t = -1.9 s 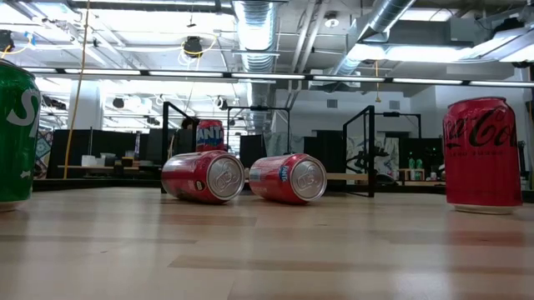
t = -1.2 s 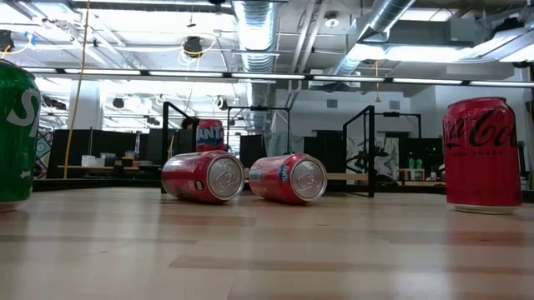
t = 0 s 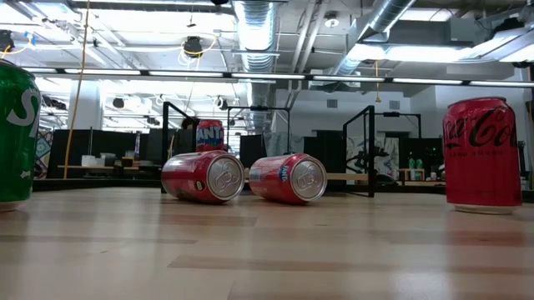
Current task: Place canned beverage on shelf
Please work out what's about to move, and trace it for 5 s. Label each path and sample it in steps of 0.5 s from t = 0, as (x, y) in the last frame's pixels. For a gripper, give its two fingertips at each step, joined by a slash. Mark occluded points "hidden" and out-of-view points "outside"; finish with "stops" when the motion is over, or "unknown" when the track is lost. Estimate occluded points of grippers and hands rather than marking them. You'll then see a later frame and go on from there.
orange Fanta can: hidden hidden hidden hidden (260, 1) (262, 13) (263, 22) (271, 23) (283, 26) (282, 24) (261, 10)
robot's left gripper: outside outside outside outside outside (258, 28)/outside (252, 44)/(255, 24) (256, 42)/(261, 20) (257, 40)/(262, 17) (259, 29)/outside (259, 7)/outside
robot's right gripper: outside outside outside outside outside outside/(278, 7) outside/(280, 11) outside/(272, 1) outside/(278, 5) outside outside

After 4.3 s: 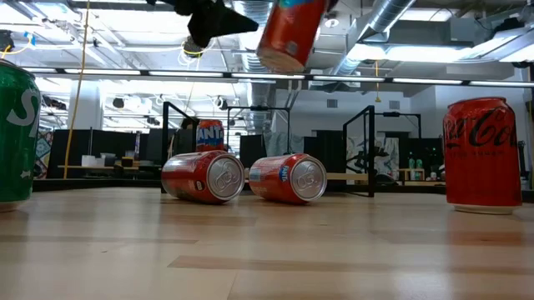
orange Fanta can: (292, 30) (268, 15) (257, 4) (243, 6) (245, 7) (256, 3) hidden hidden hidden hidden hidden
robot's left gripper: (259, 28)/outside (260, 24)/outside outside outside outside outside outside outside outside outside outside
robot's right gripper: outside/(283, 7) outside outside outside outside outside outside outside outside stops

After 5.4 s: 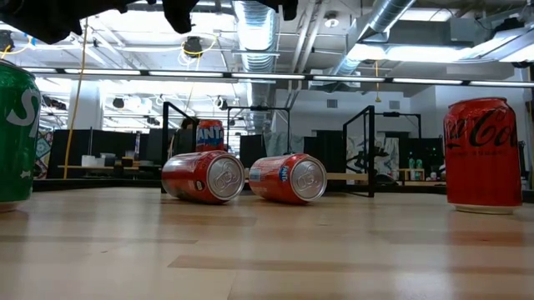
orange Fanta can: hidden hidden hidden (217, 2) (217, 3) (218, 8) (219, 13) (220, 17) (221, 21) stops
robot's left gripper: outside outside outside outside outside (229, 4)/outside (207, 23)/outside (184, 15)/outside (203, 5)/outside outside outside
robot's right gripper: outside outside outside outside/(219, 4) outside outside/(222, 10) (216, 2)/(225, 25) (220, 10)/(227, 33) (221, 15)/(228, 37) (224, 20)/(230, 41) (226, 24)/(232, 45)

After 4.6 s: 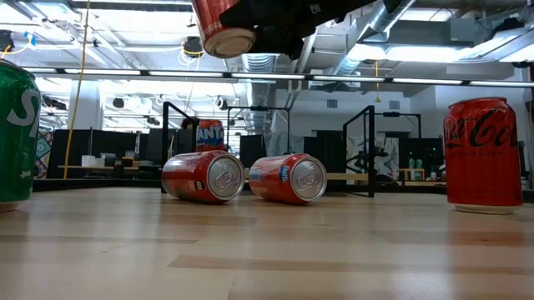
orange Fanta can: (223, 23) (224, 24) (222, 27) (214, 46) (206, 67) (202, 96) (203, 131) (203, 133) (204, 136) stops
robot's left gripper: outside (224, 4)/outside (223, 7)/outside (212, 23)/outside (209, 56)/(197, 43) (204, 82)/(198, 74) (206, 121)/(202, 115) (202, 123)/(198, 116) (206, 124)/(201, 118) (206, 124)/(201, 118) (205, 130)/(200, 124)
robot's right gripper: (225, 22)/(231, 43) (226, 25)/(232, 46) (226, 36)/(232, 55) (223, 41)/(231, 67) (228, 54)/(237, 80) (229, 52)/(239, 80) (234, 61)/(243, 87) (238, 68)/(247, 92) stops

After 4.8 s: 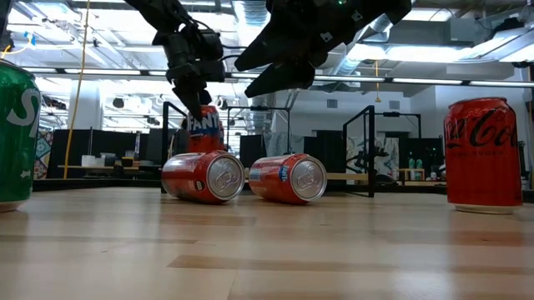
robot's left gripper: (206, 126)/(201, 120) (204, 130)/(200, 125) (204, 130)/(201, 126) (204, 123)/(200, 121) (204, 42)/(202, 29) outside outside outside outside outside outside
robot's right gripper: (238, 68)/(246, 92) (238, 68)/(246, 92) (238, 68)/(246, 92) (238, 68)/(246, 92) (223, 53)/(239, 67) (193, 85)/(193, 85) (180, 116)/(180, 116) (192, 130)/(192, 130) (200, 134)/(200, 134) (206, 136)/(206, 136) (232, 109)/(232, 109)

